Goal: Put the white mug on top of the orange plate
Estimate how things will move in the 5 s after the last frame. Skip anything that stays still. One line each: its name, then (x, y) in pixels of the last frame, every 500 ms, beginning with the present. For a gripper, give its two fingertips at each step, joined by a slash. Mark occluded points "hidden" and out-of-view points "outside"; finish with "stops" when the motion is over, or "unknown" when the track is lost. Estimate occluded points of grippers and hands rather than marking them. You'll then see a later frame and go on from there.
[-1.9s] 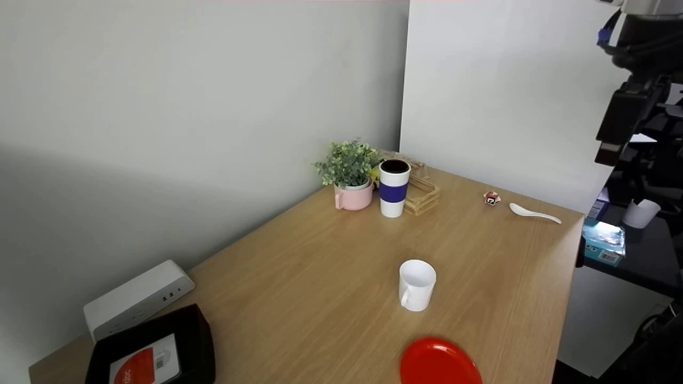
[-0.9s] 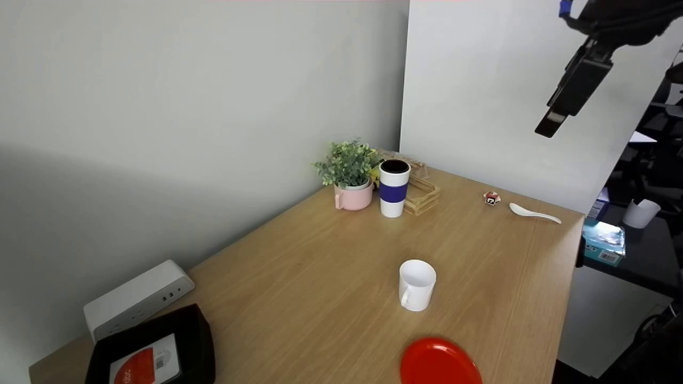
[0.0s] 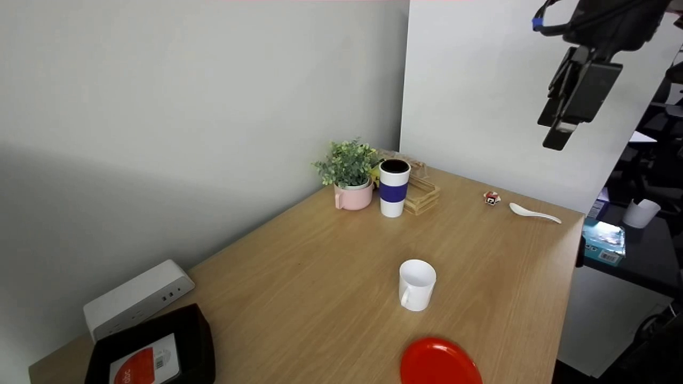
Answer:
gripper: (543, 124)/(550, 145) (504, 131)/(516, 151) (478, 142)/(491, 160) (473, 157)/(487, 171) (470, 157)/(483, 170) (463, 159)/(475, 173) (456, 182)/(468, 198) (453, 200)/(464, 219) (442, 213)/(448, 237) (428, 214)/(431, 237) (426, 214)/(429, 237)

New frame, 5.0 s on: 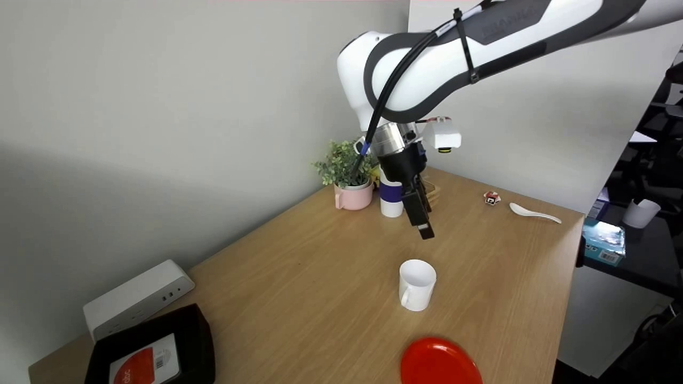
gripper: (426, 214)/(429, 237) (423, 219)/(426, 243) (419, 234)/(423, 258) (415, 241)/(419, 264) (414, 245)/(420, 267) (415, 250)/(421, 272) (412, 249)/(419, 269) (415, 258)/(418, 267) (418, 264)/(418, 264) (414, 266)/(414, 267) (407, 260)/(407, 261)

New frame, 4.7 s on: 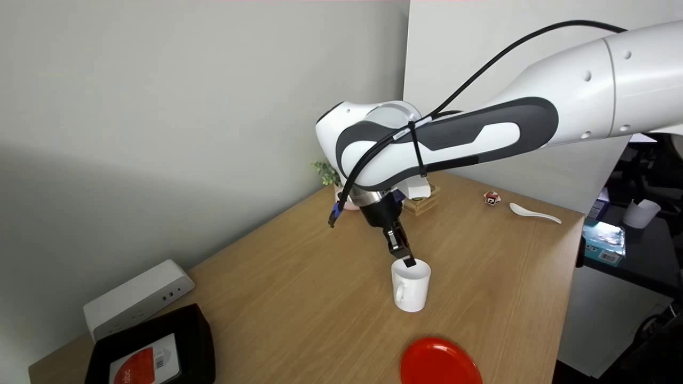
white mug: (411, 285) (403, 280) (400, 284) (397, 292) (395, 304) (394, 306) (390, 315) (385, 325) (366, 342) (322, 346) (295, 350)
gripper: (412, 265)/(412, 265) (406, 259)/(406, 259) (402, 262)/(402, 263) (399, 270)/(399, 270) (396, 281)/(396, 281) (395, 283)/(395, 283) (396, 286)/(396, 287) (388, 300)/(388, 301) (379, 317)/(379, 317) (332, 321)/(331, 322) (306, 328)/(306, 328)

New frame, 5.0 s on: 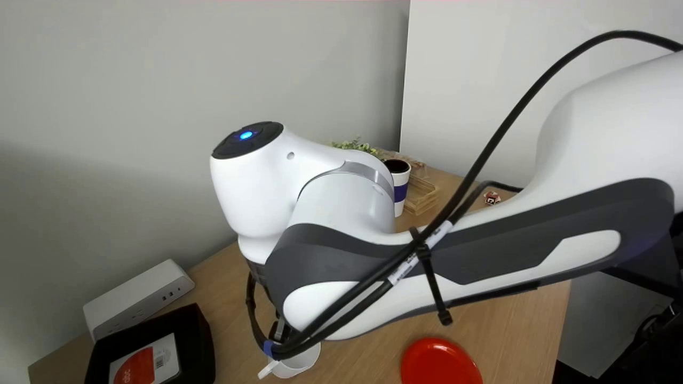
white mug: (295, 350) (291, 351) (275, 368) hidden hidden hidden hidden hidden hidden hidden hidden
gripper: (306, 328)/(306, 328) (305, 329)/(305, 330) (290, 346)/(290, 347) (291, 356)/(290, 356) (294, 346)/(293, 347) (315, 291)/(314, 291) (319, 324)/(318, 324) (333, 315)/(333, 315) (347, 311)/(346, 311) (361, 314)/(360, 314) (369, 315)/(368, 315)

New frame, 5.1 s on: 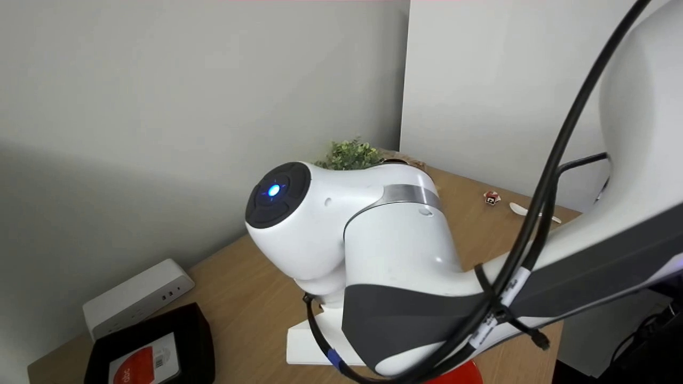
white mug: hidden hidden hidden hidden (363, 310) (377, 322) (397, 335) (423, 350) (437, 361) (440, 363) (447, 365)
gripper: (369, 315)/(368, 315) (383, 313)/(382, 313) (386, 289)/(385, 289) (370, 295)/(370, 295) (371, 297)/(371, 298) (391, 320)/(391, 321) (403, 309)/(403, 310) (438, 328)/(438, 329) (441, 333)/(441, 333) (445, 336)/(445, 336) (454, 340)/(453, 341)

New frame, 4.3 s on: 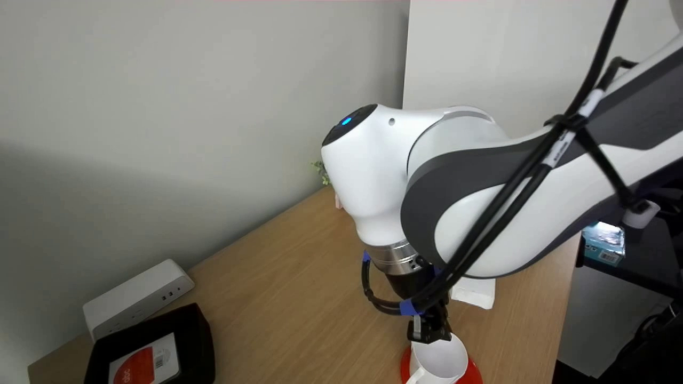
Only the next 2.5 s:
white mug: (438, 363) (445, 364) (452, 366) stops
gripper: (443, 335)/(443, 335) (450, 338)/(450, 339) (461, 341)/(460, 343) (464, 333)/(459, 354) (463, 328)/(449, 376) (486, 315)/(462, 367)

